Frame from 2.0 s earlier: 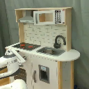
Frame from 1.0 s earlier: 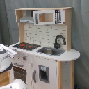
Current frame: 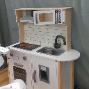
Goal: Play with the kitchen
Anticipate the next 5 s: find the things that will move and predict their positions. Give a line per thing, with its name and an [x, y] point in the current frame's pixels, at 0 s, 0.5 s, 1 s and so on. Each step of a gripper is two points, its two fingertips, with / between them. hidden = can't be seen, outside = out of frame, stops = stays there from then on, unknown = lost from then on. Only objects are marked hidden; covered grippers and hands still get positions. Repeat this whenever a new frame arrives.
white robot gripper: [1, 45]/[9, 48] [3, 49]/[10, 53] [3, 51]/[10, 56] [5, 52]/[11, 57] [7, 52]/[13, 58] [8, 52]/[14, 57] [9, 52]/[14, 57] [10, 53]/[13, 55] [10, 53]/[13, 55] [10, 54]/[13, 55] [10, 54]/[13, 55]

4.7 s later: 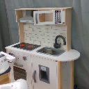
white robot gripper: [10, 54]/[13, 55] [10, 54]/[13, 55] [9, 53]/[13, 54] [8, 52]/[14, 54] [5, 52]/[12, 54] [4, 50]/[11, 52] [6, 42]/[12, 44] [7, 34]/[14, 37] [8, 27]/[15, 32] [9, 21]/[14, 27] [11, 17]/[16, 25]

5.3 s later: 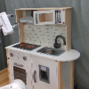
white robot gripper: [13, 16]/[17, 24] [16, 13]/[19, 24] [22, 13]/[24, 25] [29, 13]/[30, 26] [35, 15]/[35, 27] [36, 16]/[36, 26] [38, 19]/[38, 21] [39, 19]/[39, 20] [39, 19]/[39, 21] [38, 18]/[38, 20] [37, 18]/[38, 20]

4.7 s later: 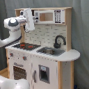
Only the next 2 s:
white toy microwave door: [50, 17] [50, 17] [51, 16] [51, 16] [52, 16]
white robot gripper: [38, 18]/[38, 20] [37, 17]/[37, 20] [38, 16]/[39, 19] [39, 15]/[40, 19] [38, 13]/[39, 18]

